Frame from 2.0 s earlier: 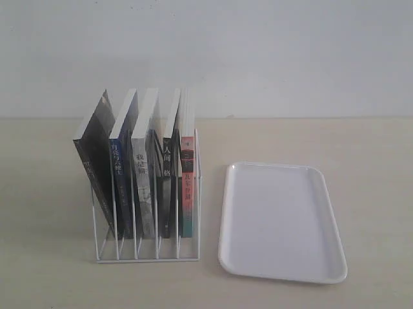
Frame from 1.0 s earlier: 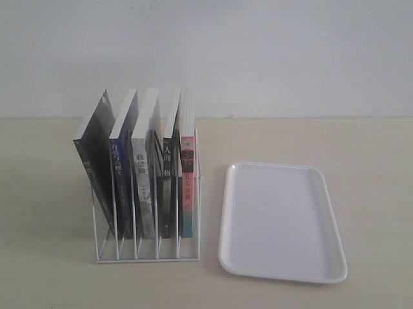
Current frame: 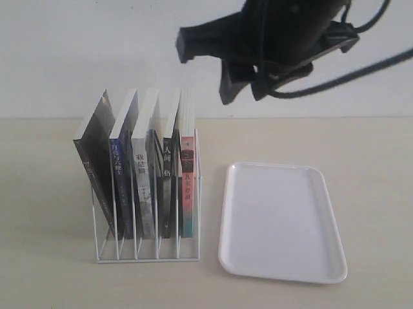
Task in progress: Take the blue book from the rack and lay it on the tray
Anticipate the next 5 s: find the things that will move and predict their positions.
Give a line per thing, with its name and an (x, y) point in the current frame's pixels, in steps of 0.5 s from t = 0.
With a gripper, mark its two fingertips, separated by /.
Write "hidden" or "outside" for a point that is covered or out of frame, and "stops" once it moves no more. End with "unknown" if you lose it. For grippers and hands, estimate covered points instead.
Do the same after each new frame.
red and teal book: (187, 164) (187, 164) (187, 164) (187, 164) (187, 164) (188, 164) (191, 163) (194, 157) (192, 165) (193, 168) (193, 158)
white wire rack: (147, 196) (147, 196) (147, 196) (147, 196) (147, 196) (148, 196) (149, 196) (149, 187) (147, 194) stops
robot's right gripper: (221, 99)/(253, 95) (168, 94)/(198, 93) (170, 110)/(198, 109) (171, 115)/(199, 112) (176, 114)/(204, 112) (175, 119)/(203, 118) (181, 131)/(196, 130) (182, 116)/(198, 115) (181, 121)/(196, 120) (179, 128)/(192, 127) (178, 123)/(191, 122)

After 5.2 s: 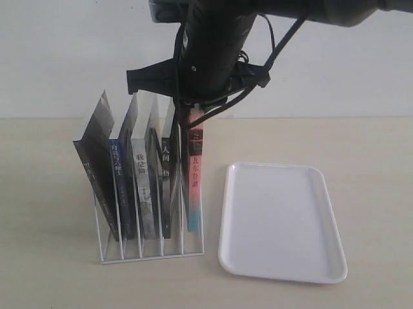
red and teal book: (193, 151) (194, 136) (196, 120) (197, 110) (197, 108) (192, 136) (192, 154) (192, 173) stops
robot's right gripper: (179, 110)/(193, 109) (183, 79)/(198, 79) (187, 57)/(202, 57) (190, 48)/(205, 48) (190, 47)/(205, 48) (179, 92)/(193, 92) (177, 113)/(191, 113) (168, 114)/(198, 113) (155, 55)/(192, 57) (122, 93)/(157, 93) (121, 108)/(154, 107)

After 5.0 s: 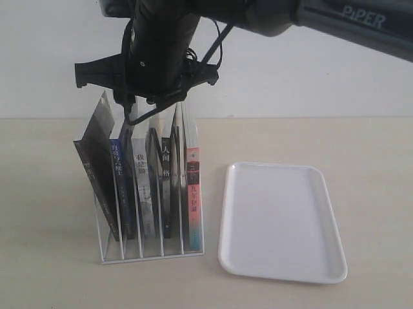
white and grey book: (145, 164) (145, 164) (147, 163) (149, 162) (150, 162) (151, 147) (152, 136) (152, 135) (152, 135) (151, 140) (151, 150)
robot's right gripper: (121, 108)/(154, 107) (126, 122)/(155, 120) (130, 124)/(151, 123) (132, 124)/(149, 123) (133, 124)/(148, 123) (133, 101)/(148, 101) (136, 81)/(152, 81) (136, 80)/(152, 81) (136, 80)/(152, 81) (135, 82)/(152, 83) (135, 108)/(151, 108)

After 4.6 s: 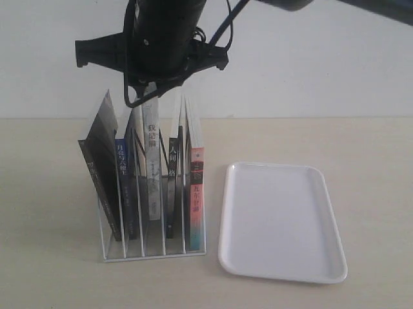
white and grey book: (151, 143) (151, 152) (150, 160) (145, 171) stops
robot's right gripper: (135, 91)/(151, 91) (135, 110)/(151, 109) (136, 112)/(151, 112) (126, 109)/(159, 109) (103, 104)/(135, 103) (106, 111)/(128, 110) (102, 113)/(124, 113) (106, 120)/(127, 118) (121, 109)/(141, 107) (99, 104)/(122, 105) (101, 118)/(122, 118)

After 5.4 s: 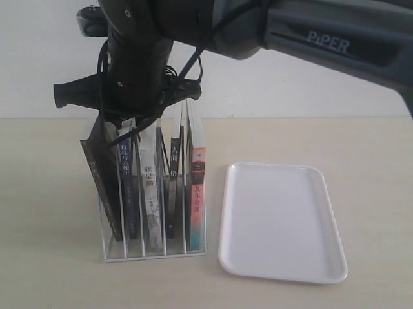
blue book: (129, 164) (128, 164) (127, 164) (127, 164) (126, 164) (126, 165) (128, 162) (130, 149) (128, 106) (131, 61) (142, 26)
robot's right gripper: (112, 124)/(133, 123) (108, 127)/(129, 126) (98, 132)/(120, 130) (106, 131)/(126, 129) (105, 132)/(126, 130) (103, 136)/(124, 133) (110, 135)/(119, 134) (109, 112)/(119, 111) (106, 48)/(118, 48) outside outside

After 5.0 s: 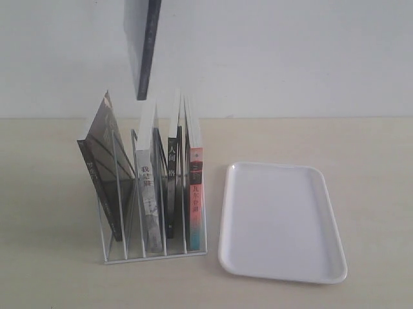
blue book: (142, 26) (255, 8) (299, 4) (339, 34) (333, 104) (294, 135) (273, 148) (268, 156) (265, 162) (266, 174) (267, 188)
white tray: (281, 223) (281, 223) (281, 223) (281, 223) (281, 223) (281, 223) (281, 223) (279, 221) (278, 220) (279, 217) (279, 213)
robot's right gripper: outside outside outside outside (347, 84)/(352, 74) (303, 116)/(306, 108) (278, 134)/(281, 126) (273, 145)/(275, 138) (285, 165)/(286, 157) (287, 188)/(286, 171) (285, 207)/(288, 166)

